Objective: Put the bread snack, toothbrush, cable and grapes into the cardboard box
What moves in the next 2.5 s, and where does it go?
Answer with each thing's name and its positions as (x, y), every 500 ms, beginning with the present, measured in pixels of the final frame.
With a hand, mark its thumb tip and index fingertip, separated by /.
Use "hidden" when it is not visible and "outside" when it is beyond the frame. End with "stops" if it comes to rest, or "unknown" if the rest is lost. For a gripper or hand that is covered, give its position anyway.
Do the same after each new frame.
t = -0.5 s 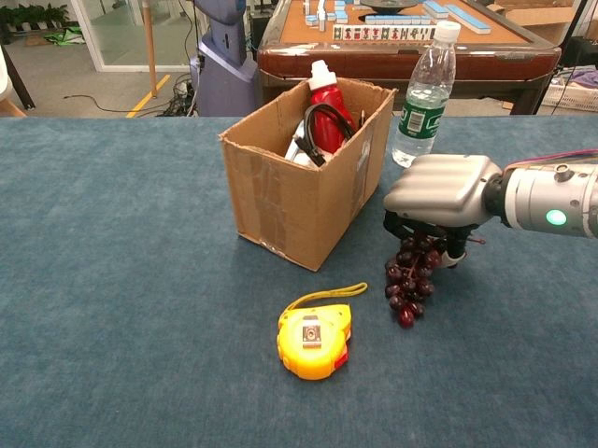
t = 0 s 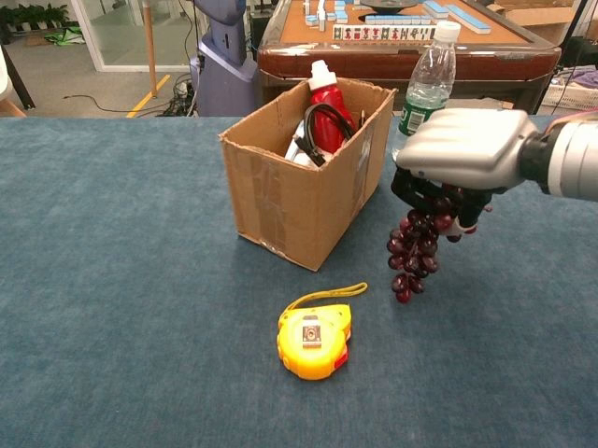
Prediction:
bunch of dark red grapes: (425, 233) (417, 131) (370, 90) (315, 118) stops
five-fingered robot hand: (442, 231)/(428, 208) (436, 129)/(427, 97) (384, 85)/(366, 34) (328, 98)/(286, 9) (387, 81)/(397, 4) outside

